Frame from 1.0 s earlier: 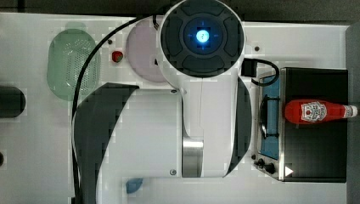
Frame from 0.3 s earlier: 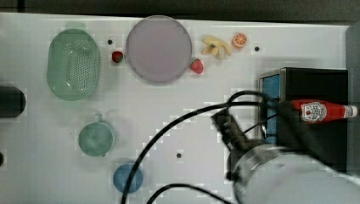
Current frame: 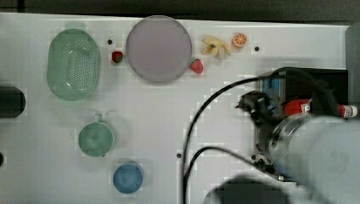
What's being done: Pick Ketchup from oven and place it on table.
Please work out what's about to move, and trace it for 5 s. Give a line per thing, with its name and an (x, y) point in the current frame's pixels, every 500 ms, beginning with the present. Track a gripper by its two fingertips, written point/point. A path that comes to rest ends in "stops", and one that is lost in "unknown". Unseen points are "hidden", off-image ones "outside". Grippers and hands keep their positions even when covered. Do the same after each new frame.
red ketchup bottle: (318, 112) (318, 112) (318, 112) (318, 112) (318, 110) (321, 107) (304, 79) (292, 59) hidden (176, 80) (192, 96)
gripper: (266, 146)/(250, 107) (298, 134)/(291, 102) (329, 131)/(327, 100) (319, 130)/(321, 101) (309, 123)/(311, 101) (313, 119)/(314, 99) (321, 111)/(317, 85) (245, 90)/(230, 61) (158, 98)/(139, 81) (183, 114)/(169, 99) (197, 121)/(186, 106)

